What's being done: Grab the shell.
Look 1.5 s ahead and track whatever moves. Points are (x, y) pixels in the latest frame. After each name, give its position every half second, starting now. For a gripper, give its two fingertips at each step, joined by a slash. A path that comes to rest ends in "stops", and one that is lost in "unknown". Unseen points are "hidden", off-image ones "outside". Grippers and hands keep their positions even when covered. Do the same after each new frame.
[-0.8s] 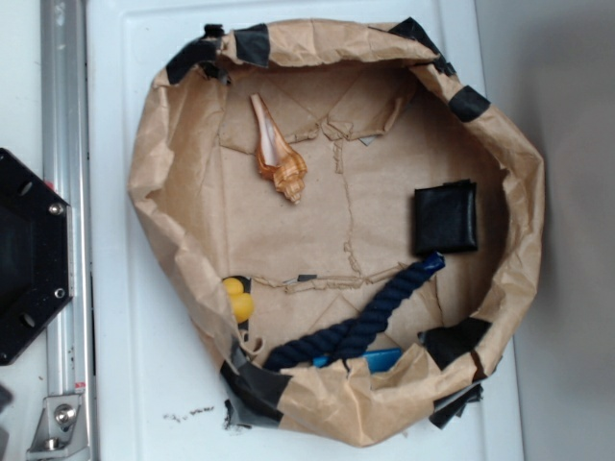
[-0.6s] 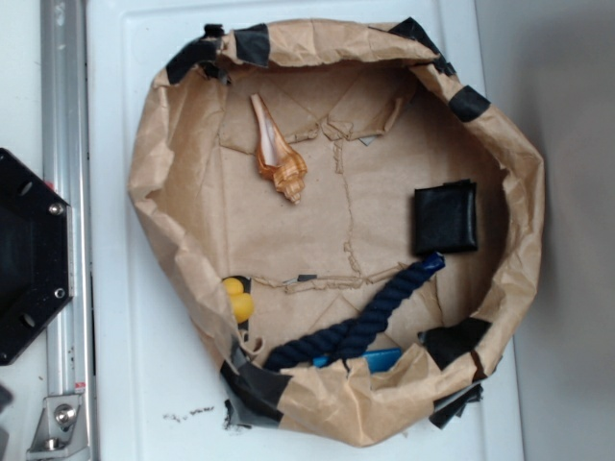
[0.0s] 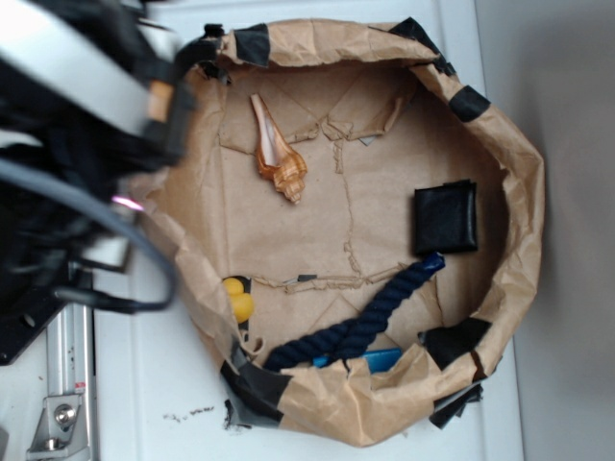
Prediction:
black robot gripper: (60, 187)/(135, 178) (237, 165)/(308, 155) (246, 172)/(311, 160) (254, 179)/(315, 166)

